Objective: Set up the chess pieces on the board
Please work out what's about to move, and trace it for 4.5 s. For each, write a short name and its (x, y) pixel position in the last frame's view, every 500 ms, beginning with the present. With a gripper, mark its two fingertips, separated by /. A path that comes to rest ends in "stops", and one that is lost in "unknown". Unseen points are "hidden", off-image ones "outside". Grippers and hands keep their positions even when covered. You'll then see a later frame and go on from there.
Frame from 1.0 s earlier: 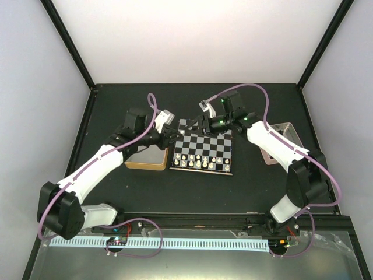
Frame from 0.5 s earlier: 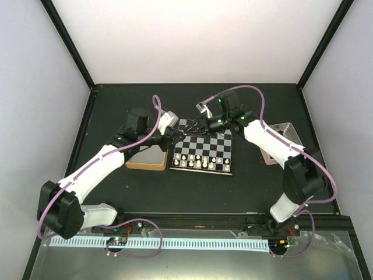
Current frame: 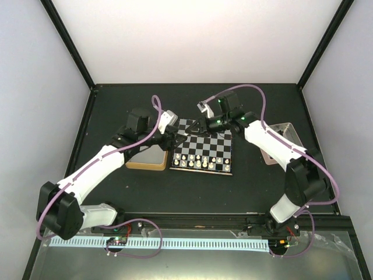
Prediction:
white chess piece: (187, 135) hidden hidden hidden hidden hidden hidden hidden hidden (219, 167)
robot's left gripper: (178, 130)/(187, 138) (147, 123)/(166, 129) (143, 125)/(162, 129) (142, 125)/(162, 129) (141, 126)/(161, 129) (139, 129)/(159, 131) (139, 130)/(159, 132) (139, 130)/(159, 132) (134, 128)/(155, 131) (110, 132)/(134, 137)
robot's right gripper: (187, 131)/(187, 131) (206, 150)/(207, 150) (219, 163)/(219, 163) (218, 164)/(219, 164) (217, 164)/(224, 163) (215, 165)/(222, 163) (217, 169)/(221, 168) (217, 168)/(221, 168) (217, 156)/(229, 155) (256, 141)/(281, 145)

